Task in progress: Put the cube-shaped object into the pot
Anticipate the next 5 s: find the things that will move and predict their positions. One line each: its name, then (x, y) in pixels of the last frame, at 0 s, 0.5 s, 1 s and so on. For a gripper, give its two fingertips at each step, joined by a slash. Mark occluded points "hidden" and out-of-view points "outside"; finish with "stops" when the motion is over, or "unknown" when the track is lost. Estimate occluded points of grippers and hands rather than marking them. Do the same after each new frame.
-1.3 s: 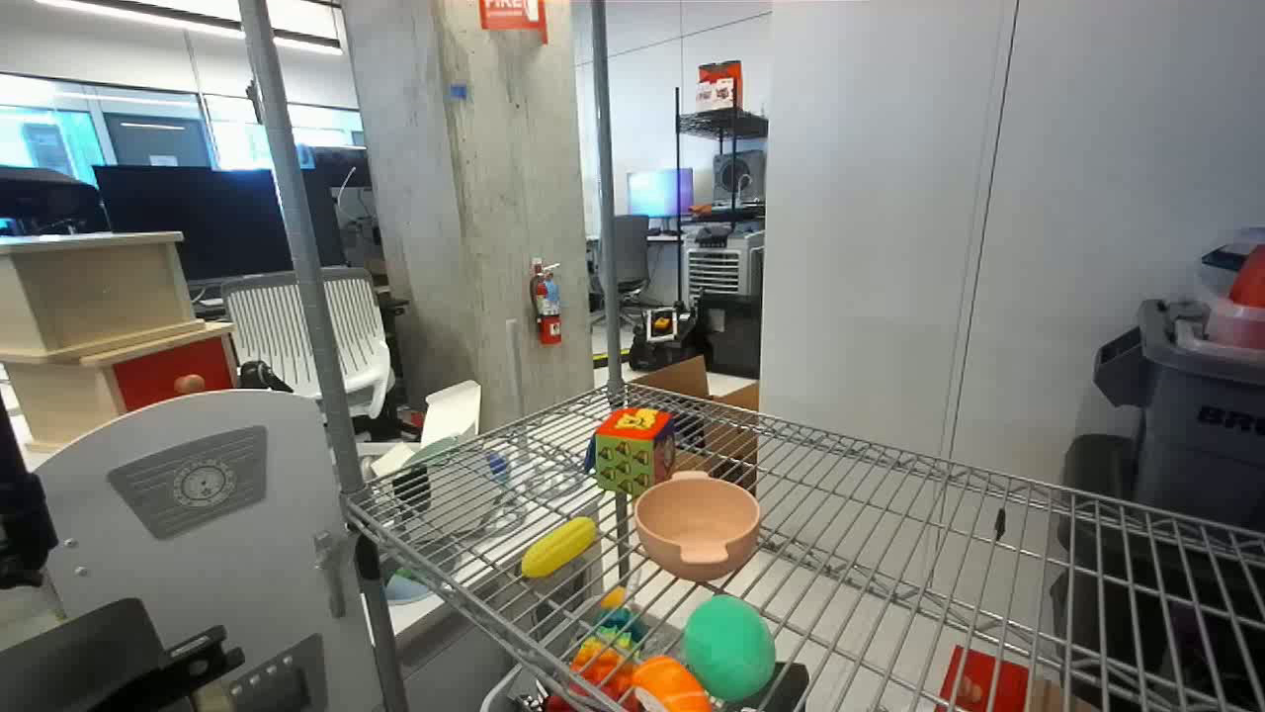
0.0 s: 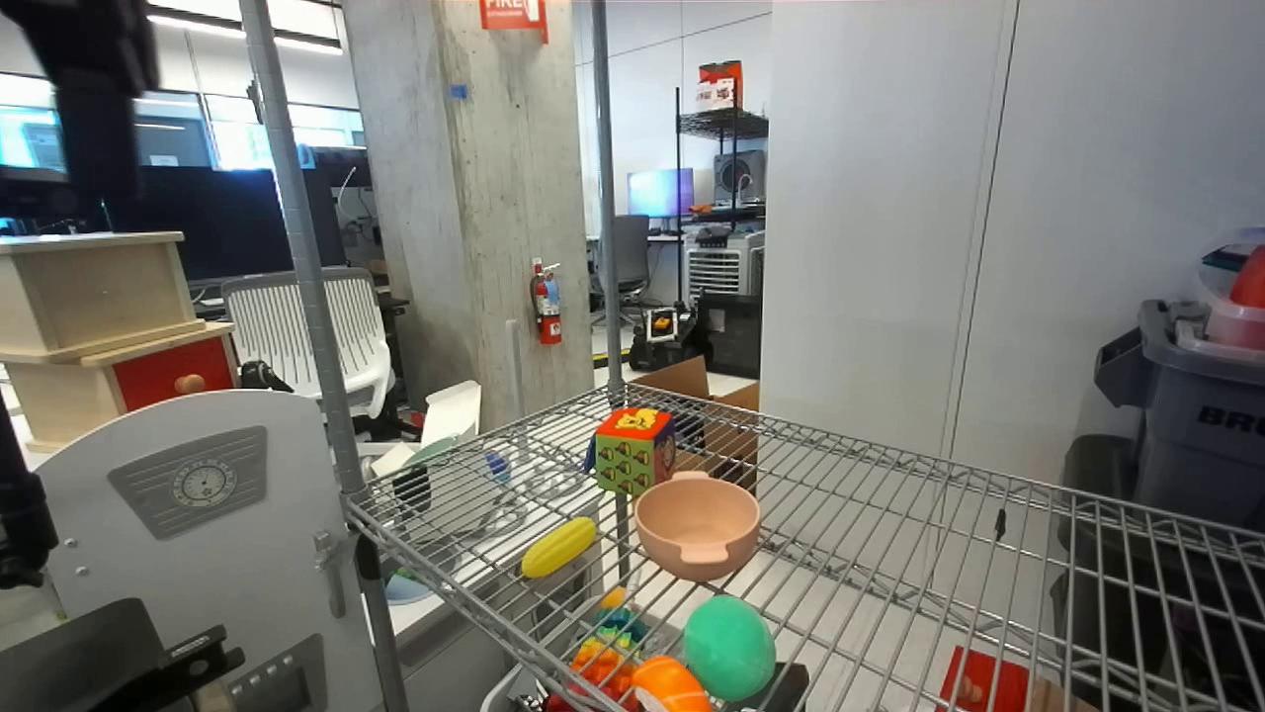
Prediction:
colorful soft cube: (635, 451) (635, 451) (635, 451) (635, 451) (635, 451) (635, 451) (635, 451) (639, 452) (642, 453) (644, 445) (626, 399)
gripper: outside/(103, 189) (402, 297)/(430, 243) (594, 293)/(609, 243) (636, 346)/(654, 308) (611, 372)/(637, 347) (619, 403)/(651, 386) (624, 436)/(660, 418) (633, 440)/(670, 420) (648, 442)/(673, 428) (660, 440)/(662, 438) (625, 407)/(627, 407)

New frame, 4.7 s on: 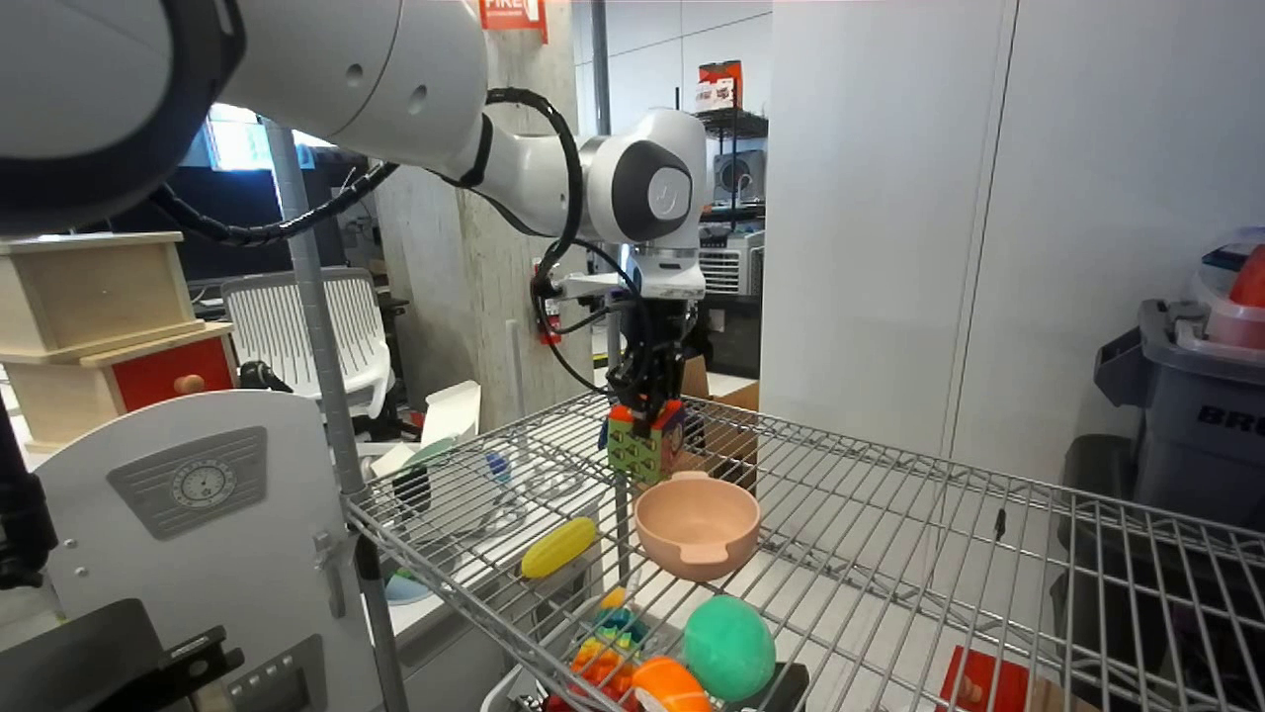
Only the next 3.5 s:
colorful soft cube: (644, 441) (615, 367) (652, 352) (728, 417) (713, 470) (681, 488) (694, 475) (707, 481)
gripper: (645, 436)/(647, 435) (613, 359)/(614, 358) (658, 340)/(659, 340) (745, 400)/(746, 400) (726, 459)/(727, 459) (674, 469)/(683, 469) (667, 444)/(691, 447) (666, 410)/(692, 415)

